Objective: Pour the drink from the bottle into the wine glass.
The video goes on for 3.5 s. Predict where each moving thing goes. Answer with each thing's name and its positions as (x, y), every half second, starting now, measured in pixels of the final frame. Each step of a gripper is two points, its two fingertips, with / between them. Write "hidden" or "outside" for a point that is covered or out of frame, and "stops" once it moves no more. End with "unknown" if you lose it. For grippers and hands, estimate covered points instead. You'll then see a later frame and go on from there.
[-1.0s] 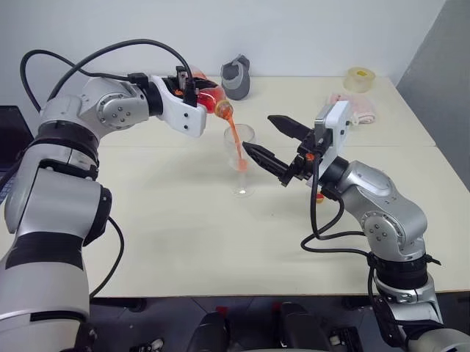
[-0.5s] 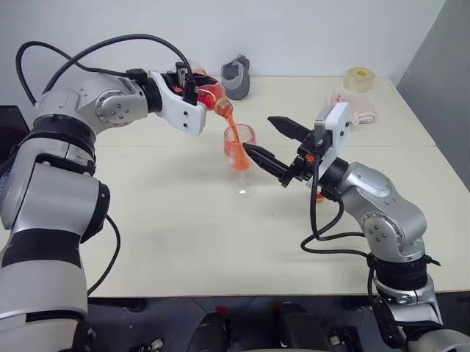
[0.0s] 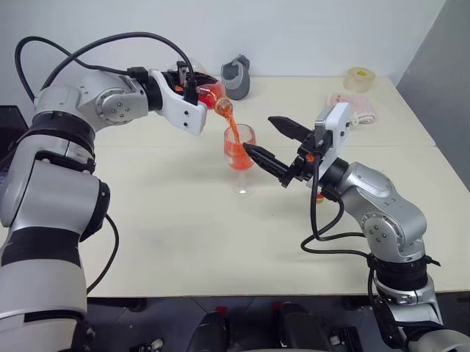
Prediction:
clear plastic bottle of red drink: (203, 85) (202, 83) (186, 97) (160, 122) (140, 147) (145, 158) (148, 160) (150, 159)
left gripper: (217, 81)/(206, 98) (217, 77)/(205, 96) (193, 90)/(191, 104) (154, 116)/(167, 120) (123, 140)/(149, 137) (129, 153)/(158, 151) (131, 167)/(161, 166) (141, 190)/(173, 188)
right gripper: (242, 144)/(268, 118) (243, 144)/(268, 118) (248, 164)/(270, 136) (255, 198)/(274, 166) (260, 226)/(275, 190) (256, 220)/(271, 185) (256, 215)/(272, 181) (270, 211)/(292, 186)

